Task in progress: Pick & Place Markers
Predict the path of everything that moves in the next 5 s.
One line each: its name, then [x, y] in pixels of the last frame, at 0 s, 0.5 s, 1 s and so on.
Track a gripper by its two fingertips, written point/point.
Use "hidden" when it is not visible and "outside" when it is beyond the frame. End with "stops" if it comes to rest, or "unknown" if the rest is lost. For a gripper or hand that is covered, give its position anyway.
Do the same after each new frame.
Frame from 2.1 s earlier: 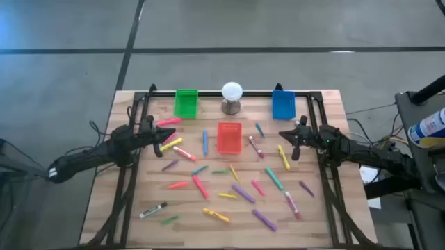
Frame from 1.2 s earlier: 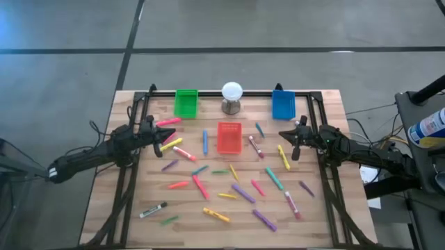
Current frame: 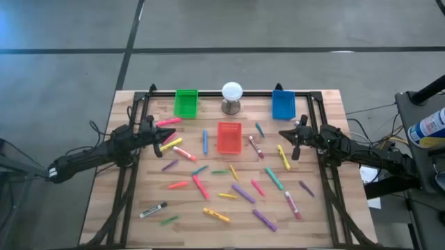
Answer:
yellow highlighter: [284, 157] [284, 157] [284, 157] [284, 157] [284, 157] [284, 157] [284, 157] [283, 157] [282, 157] [280, 152] [274, 127]
robot's right gripper: [279, 133]/[279, 133] [282, 128]/[282, 128] [285, 122]/[285, 122] [263, 122]/[263, 122] [255, 132]/[255, 132] [275, 145]/[281, 142] [277, 157]/[284, 154] [279, 158]/[286, 156] [278, 160]/[280, 159] [274, 153]/[276, 152] [268, 128]/[270, 127]

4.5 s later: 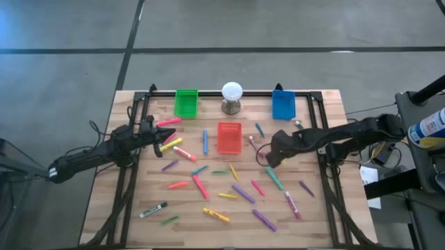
yellow highlighter: [280, 152] [274, 127] [272, 107] [281, 102] [285, 105] stops
robot's left gripper: [176, 132]/[176, 132] [176, 132]/[176, 132] [176, 132]/[176, 132] [176, 132]/[176, 132] [176, 132]/[176, 132] [176, 132]/[176, 132] [175, 129]/[175, 129] [175, 129]/[175, 129] [177, 131]/[177, 131] [183, 133]/[183, 133] [188, 134]/[190, 138]
robot's right gripper: [274, 153]/[276, 152] [268, 128]/[270, 127] [271, 104]/[273, 103] [281, 102]/[283, 101] [282, 107]/[285, 106] [279, 109]/[282, 107] [264, 116]/[264, 115] [262, 119]/[262, 118] stops

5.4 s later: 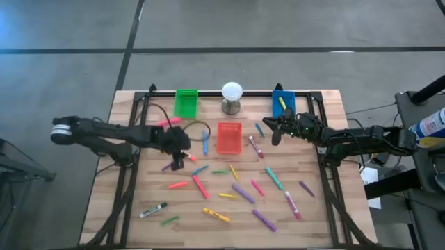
white marker with coral cap: [184, 153] [184, 153] [184, 153] [203, 142] [222, 135] [230, 137] [230, 140] stops
robot's left gripper: [188, 151]/[188, 156] [190, 155]/[190, 160] [190, 156]/[189, 160] [210, 136]/[211, 138] [226, 128]/[228, 129] [234, 130]/[235, 131] [232, 129]/[235, 131] [217, 133]/[219, 136] [202, 158]/[202, 160] [203, 163]/[204, 167] [200, 166]/[201, 171]
robot's right gripper: [262, 120]/[263, 119] [262, 120]/[263, 119] [262, 120]/[263, 119] [262, 120]/[263, 119] [263, 119]/[263, 118] [263, 119]/[263, 119] [263, 120]/[263, 119] [263, 121]/[263, 120] [260, 131]/[260, 130] stops

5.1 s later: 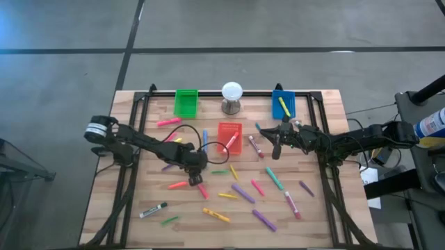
robot's left gripper: [198, 166]/[200, 171] [194, 153]/[194, 154] [184, 108]/[185, 109] [184, 105]/[185, 106] [183, 103]/[186, 104] [190, 106]/[190, 106] [193, 122]/[193, 122] [189, 127]/[189, 127] stops
robot's right gripper: [260, 132]/[260, 131] [260, 132]/[260, 131] [260, 132]/[260, 131] [260, 132]/[260, 131] [260, 132]/[260, 131] [260, 131]/[260, 130] [260, 129]/[261, 128] [259, 133]/[259, 133] [261, 145]/[261, 145] [265, 154]/[266, 153] [267, 153]/[269, 148]

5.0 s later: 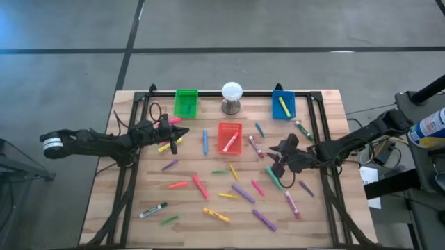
turquoise highlighter: [274, 178] [274, 178] [274, 178] [274, 178] [274, 178] [271, 171] [267, 163] [266, 153] [271, 144] [274, 135] [275, 124]
robot's right gripper: [267, 153]/[269, 148] [264, 150]/[269, 144] [268, 167]/[272, 162] [268, 173]/[272, 169] [268, 174]/[271, 170] [268, 172]/[270, 170] [260, 168]/[262, 166] [258, 147]/[260, 145] [264, 141]/[266, 139] [265, 128]/[267, 127] [268, 117]/[271, 116]

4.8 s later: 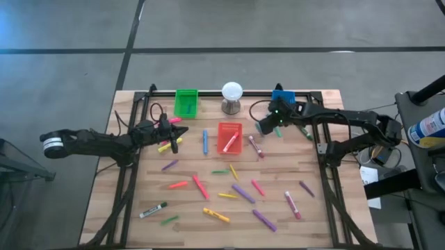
turquoise highlighter: [275, 126] [277, 122] [278, 110] [279, 103] [281, 104] stops
robot's left gripper: [188, 129]/[188, 129] [188, 129]/[188, 129] [188, 128]/[188, 128] [189, 128]/[189, 128] [189, 128]/[189, 128] [189, 128]/[189, 128] [190, 130]/[190, 130] [192, 128]/[193, 132] [194, 130]/[196, 134] [195, 129]/[196, 131] [196, 135]/[196, 136]
robot's right gripper: [267, 119]/[270, 118] [269, 116]/[272, 114] [271, 107]/[274, 106] [277, 97]/[279, 96] [278, 98]/[280, 97] [278, 101]/[283, 99] [272, 102]/[272, 102] [265, 110]/[265, 110] [259, 120]/[259, 120] [259, 125]/[259, 125] [260, 127]/[260, 127]

